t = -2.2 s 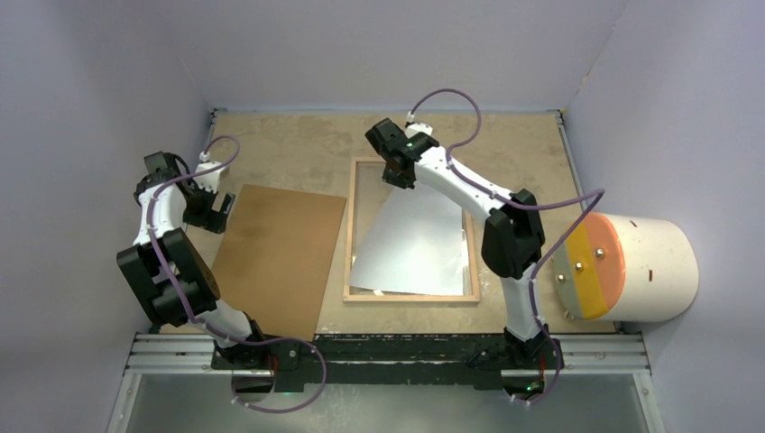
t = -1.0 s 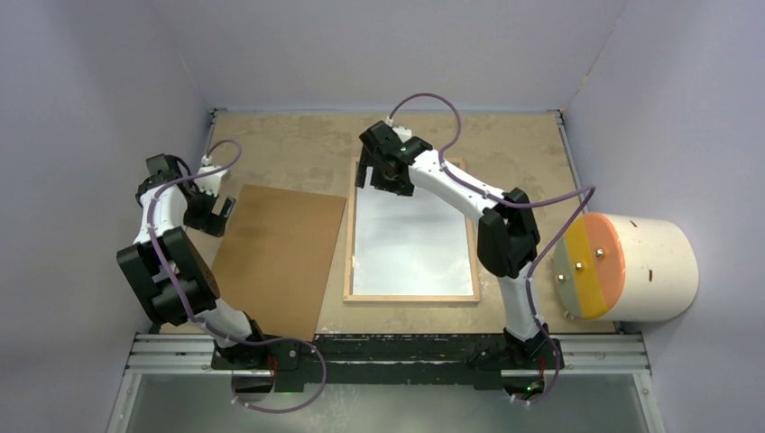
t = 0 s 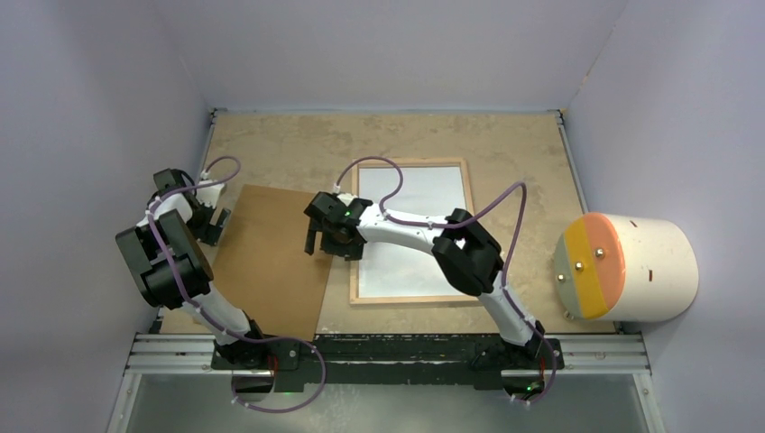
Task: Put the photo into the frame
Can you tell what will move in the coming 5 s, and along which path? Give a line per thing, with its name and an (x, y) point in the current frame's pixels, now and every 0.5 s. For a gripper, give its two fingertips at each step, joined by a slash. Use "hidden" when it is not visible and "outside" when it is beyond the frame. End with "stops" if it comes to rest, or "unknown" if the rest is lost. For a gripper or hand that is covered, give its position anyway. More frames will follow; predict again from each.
brown backing board: (276, 260) (270, 258) (269, 250) (278, 243) (287, 235) (309, 196) (326, 153) (302, 155) (292, 150) (304, 163) (306, 178)
robot's left gripper: (183, 233)/(213, 243) (192, 236)/(220, 246) (197, 234)/(223, 246) (205, 232)/(230, 243) (228, 227)/(252, 239) (241, 156)/(259, 188) (258, 179)/(268, 225) (258, 177)/(263, 195) (256, 166)/(256, 168) (262, 170)/(263, 172) (265, 181)/(266, 183)
robot's right gripper: (314, 252)/(347, 256) (303, 239)/(332, 249) (303, 217)/(323, 232) (295, 216)/(310, 231) (312, 221)/(313, 221) (337, 173)/(337, 173) (354, 142)/(354, 142) (333, 152)/(333, 152) (345, 157)/(360, 174) (375, 175)/(388, 145) (342, 197)/(344, 169)

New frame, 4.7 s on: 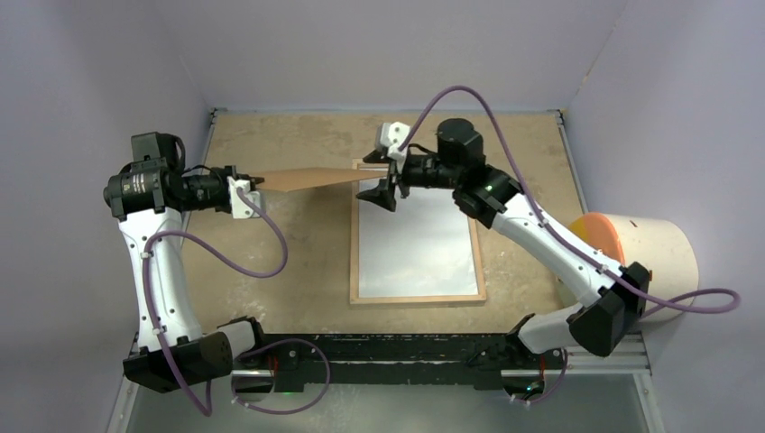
white photo sheet: (416, 231) (416, 231) (416, 231) (416, 231) (416, 231) (416, 231) (416, 231) (416, 231) (416, 231) (405, 232) (382, 235)
wooden picture frame: (416, 231) (416, 231) (416, 231) (416, 231) (416, 231) (416, 231) (416, 231) (416, 231) (416, 231) (404, 232) (381, 235)
brown backing board: (308, 178) (304, 177) (318, 172) (354, 132) (426, 179) (433, 212) (429, 216) (420, 219) (416, 219) (403, 223) (380, 230)
robot's left gripper: (265, 180)/(265, 182) (264, 179)/(265, 181) (242, 120)/(263, 160) (187, 59)/(231, 87) (232, 146)/(261, 167) (249, 183)/(272, 203) (251, 189)/(274, 208) (252, 191)/(274, 211) (252, 194)/(274, 214) (253, 197)/(275, 217) (255, 203)/(276, 223)
robot's right gripper: (356, 194)/(362, 161) (340, 187)/(342, 172) (334, 171)/(334, 171) (375, 111)/(375, 111) (457, 150)/(457, 150) (463, 182)/(463, 182) (461, 189)/(461, 189) (451, 191)/(451, 191) (448, 193)/(448, 193) (437, 201)/(437, 201) (409, 212)/(417, 218)

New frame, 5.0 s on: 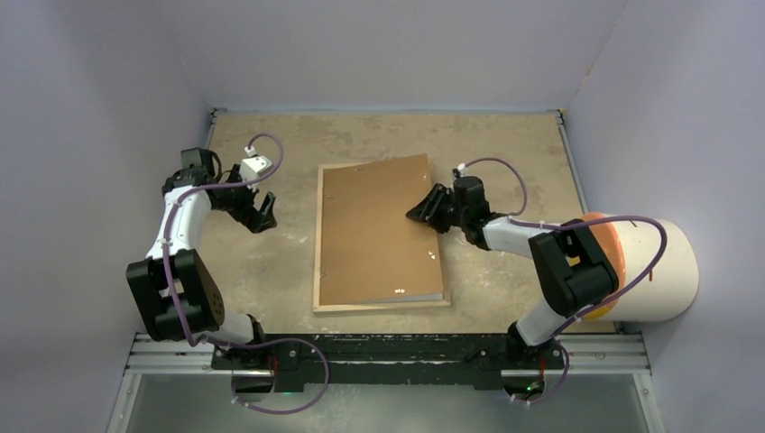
robot's left gripper: (255, 203)/(276, 223) (256, 207)/(277, 228) (258, 214)/(278, 234) (259, 217)/(278, 238) (258, 218)/(278, 239) (258, 220)/(278, 240) (259, 220)/(279, 240) (273, 221)/(293, 238) (280, 208)/(298, 225) (282, 203)/(300, 219) (284, 202)/(302, 218)
robot's right gripper: (408, 213)/(417, 220) (396, 217)/(423, 226) (384, 216)/(415, 219) (383, 212)/(416, 212) (385, 214)/(418, 213) (397, 220)/(429, 221) (410, 225)/(441, 230) (413, 209)/(437, 217) (411, 207)/(429, 214) (412, 199)/(429, 206) (409, 197)/(425, 205)

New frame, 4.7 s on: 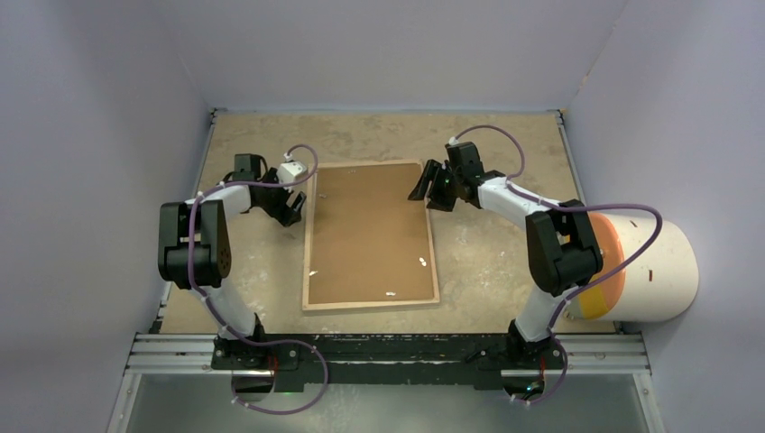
robot's left gripper: (283, 203)/(301, 219) (284, 202)/(302, 218) (285, 202)/(303, 218) (287, 201)/(305, 218) (289, 201)/(307, 220) (286, 216)/(301, 235) (297, 229)/(306, 241) (297, 229)/(306, 241) (298, 229)/(306, 240) (298, 229)/(306, 241) (296, 224)/(305, 234)
robot's right gripper: (411, 198)/(427, 205) (410, 200)/(425, 207) (410, 203)/(425, 210) (409, 200)/(422, 208) (407, 198)/(429, 208) (362, 210)/(383, 213) (317, 271)/(330, 268) (311, 282)/(322, 280) (308, 279)/(317, 278) (308, 275)/(315, 275) (313, 253)/(324, 254)

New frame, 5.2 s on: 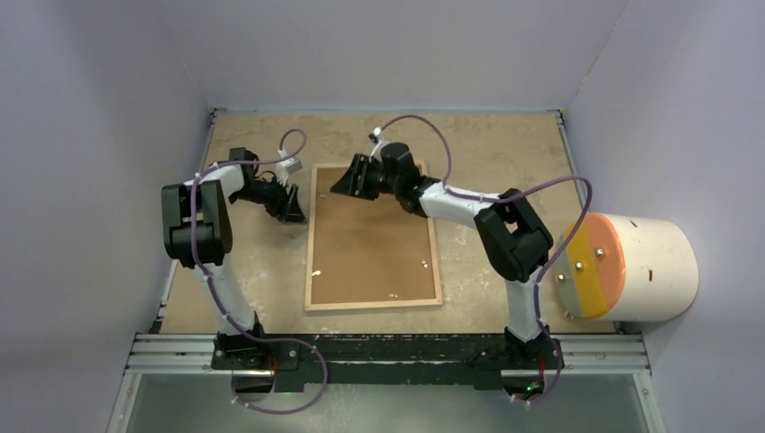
robot's left gripper: (299, 213)/(307, 220) (309, 212)/(313, 215) (314, 214)/(317, 216) (315, 214)/(317, 216) (315, 215)/(317, 216) (315, 215)/(317, 216) (314, 215)/(316, 217) (298, 224)/(302, 229) (303, 225)/(308, 233) (319, 244)/(326, 263) (286, 198)/(295, 218)
robot's right gripper: (331, 192)/(342, 194) (330, 190)/(340, 191) (324, 186)/(332, 187) (320, 195)/(327, 196) (319, 199)/(326, 200) (317, 197)/(323, 199) (316, 198)/(323, 200) (389, 157)/(411, 169) (409, 172)/(432, 185) (365, 146)/(388, 153) (409, 144)/(436, 155)

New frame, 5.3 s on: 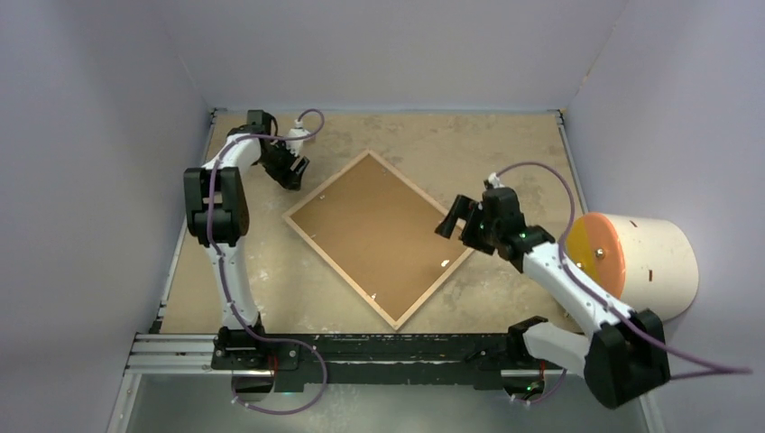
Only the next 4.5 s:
robot's left gripper: (287, 175)/(300, 187) (297, 188)/(308, 201) (291, 222)/(297, 237) (290, 246)/(294, 255) (295, 245)/(299, 252) (297, 245)/(301, 250) (297, 245)/(301, 250) (297, 245)/(301, 249) (297, 245)/(300, 250) (289, 246)/(293, 253)
robot's right gripper: (437, 229)/(465, 241) (432, 256)/(458, 270) (438, 216)/(464, 230) (412, 174)/(437, 184) (321, 233)/(338, 235) (308, 240)/(322, 243) (301, 244)/(313, 246) (299, 245)/(311, 248) (298, 243)/(311, 246) (403, 158)/(424, 172)

